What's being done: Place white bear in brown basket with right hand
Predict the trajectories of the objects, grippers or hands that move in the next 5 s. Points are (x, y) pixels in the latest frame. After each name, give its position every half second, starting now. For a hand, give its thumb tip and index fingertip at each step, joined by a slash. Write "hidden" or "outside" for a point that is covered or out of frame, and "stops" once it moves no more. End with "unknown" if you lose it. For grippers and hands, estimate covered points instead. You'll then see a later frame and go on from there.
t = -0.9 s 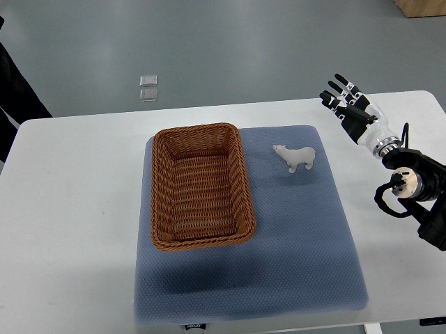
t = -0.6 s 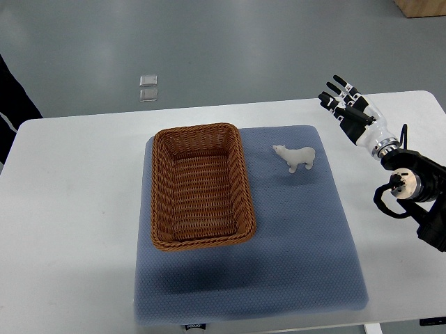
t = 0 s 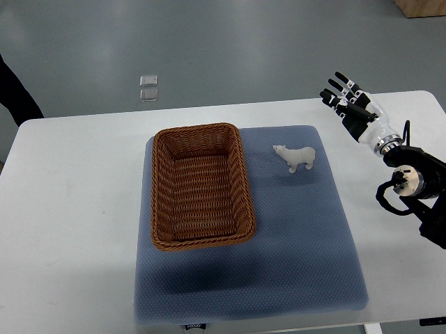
white toy bear: (295, 158) (295, 158) (295, 158) (295, 158) (295, 158) (295, 158) (295, 157) (289, 145) (272, 133) (233, 156) (221, 184)
black and white robot hand: (323, 100)/(321, 93) (325, 98)/(323, 91) (316, 98)/(321, 92) (297, 115)/(306, 99) (300, 151)/(291, 117) (303, 170)/(286, 131) (306, 168)/(292, 141) (299, 153)/(290, 134) (281, 141)/(274, 122) (248, 161)/(232, 144) (238, 171)/(208, 152)

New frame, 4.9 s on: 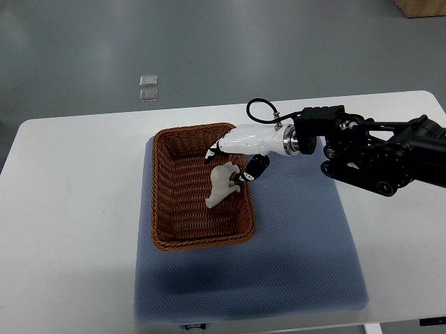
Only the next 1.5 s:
black and white robot hand: (236, 178)/(206, 162) (248, 144)/(220, 109) (289, 91)/(293, 77) (312, 91)/(321, 86)

